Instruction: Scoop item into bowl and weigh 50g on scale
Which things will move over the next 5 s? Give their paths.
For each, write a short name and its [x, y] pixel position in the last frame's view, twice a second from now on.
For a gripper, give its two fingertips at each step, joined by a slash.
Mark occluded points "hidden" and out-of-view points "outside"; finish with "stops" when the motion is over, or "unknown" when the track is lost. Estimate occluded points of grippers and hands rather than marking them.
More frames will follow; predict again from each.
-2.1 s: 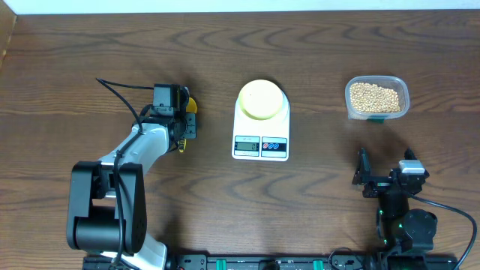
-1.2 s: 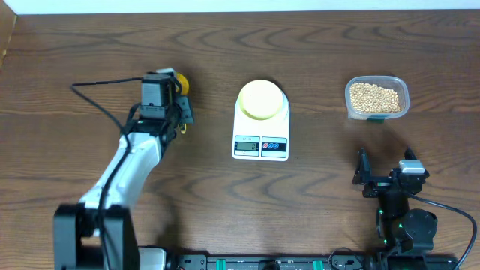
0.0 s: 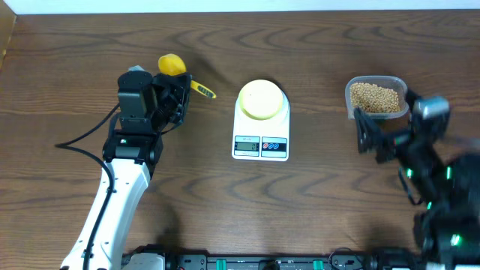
yellow measuring scoop: [182, 73] [200, 74] [209, 80] [224, 83] [225, 83] [240, 74] [303, 67] [384, 78] [395, 92] [384, 96] [384, 95]
robot's left gripper: [189, 77]/[189, 75] [208, 78]/[208, 76] [211, 85]/[211, 83] [230, 91]/[230, 89] [231, 90]/[231, 88] [230, 99]/[239, 80] [223, 92]/[249, 88] [218, 96]/[246, 97] [213, 97]/[243, 97] stops
robot's right gripper: [355, 105]/[400, 90] [323, 88]/[346, 77] [255, 104]/[272, 92] [228, 102]/[244, 93] [232, 95]/[232, 95] [238, 92]/[238, 92] [302, 61]/[302, 61] [408, 79]/[408, 79] [393, 97]/[393, 97] [380, 93]/[380, 93] [363, 86]/[396, 86]

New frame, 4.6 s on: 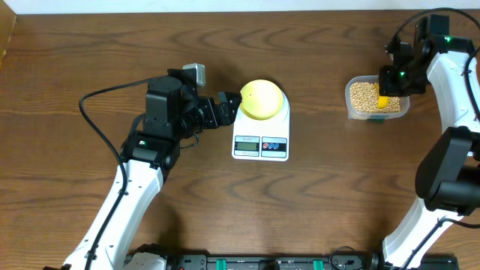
robot's left gripper: [210, 97]/[240, 96] [210, 100]/[240, 99] [217, 136]/[248, 146] [245, 165]/[271, 187] [242, 156]/[268, 178] [225, 134]/[253, 155] [201, 125]/[231, 140] [228, 154]/[255, 170] [249, 177]/[268, 202] [261, 169]/[274, 196] [266, 155]/[273, 186]
robot's right gripper: [380, 91]/[381, 91] [366, 77]/[400, 76] [369, 65]/[404, 64] stops

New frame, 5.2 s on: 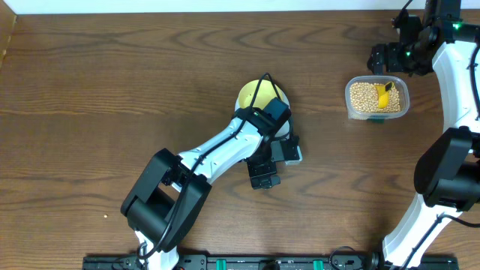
robot's left gripper: [264, 156]/[270, 187] [265, 157]/[268, 188] [266, 155]/[268, 187] [266, 151]/[269, 183] [267, 149]/[269, 180] [267, 146]/[269, 178] [266, 137]/[271, 169] [252, 148]/[264, 180] [222, 151]/[245, 174] [226, 157]/[248, 178] [222, 164]/[245, 185]

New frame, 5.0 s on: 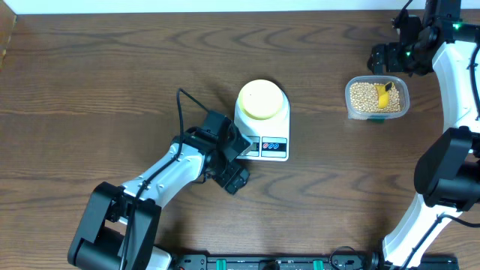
robot's left gripper: [222, 164]/[245, 185] [236, 170]/[255, 195] [257, 166]/[267, 195] [274, 162]/[275, 194] [267, 164]/[268, 194] [267, 164]/[268, 194] [266, 143]/[269, 174] [266, 143]/[268, 174] [266, 144]/[268, 175] [266, 146]/[268, 177] [267, 152]/[270, 183]

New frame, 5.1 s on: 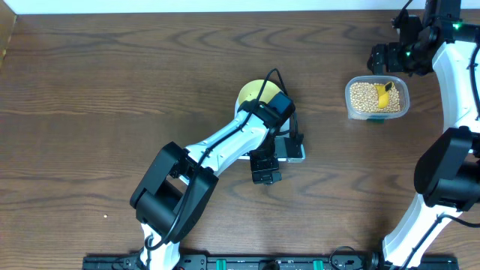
robot's left gripper: [267, 152]/[271, 184] [267, 152]/[271, 183] [267, 150]/[270, 181] [267, 147]/[270, 179] [268, 139]/[273, 170] [254, 121]/[267, 156] [196, 83]/[222, 111] [165, 76]/[193, 95] [164, 78]/[192, 97] [164, 79]/[192, 97] [183, 105]/[205, 135]

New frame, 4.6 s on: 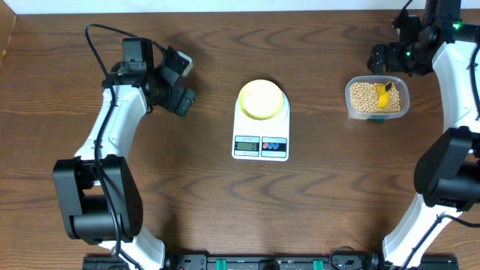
robot's left gripper: [165, 83]/[192, 100] [189, 112]/[209, 145] [212, 119]/[222, 153] [204, 108]/[215, 142] [189, 106]/[202, 138] [189, 105]/[203, 138] [189, 105]/[202, 138] [189, 105]/[202, 138] [189, 105]/[202, 138] [189, 105]/[203, 138] [190, 98]/[204, 131]

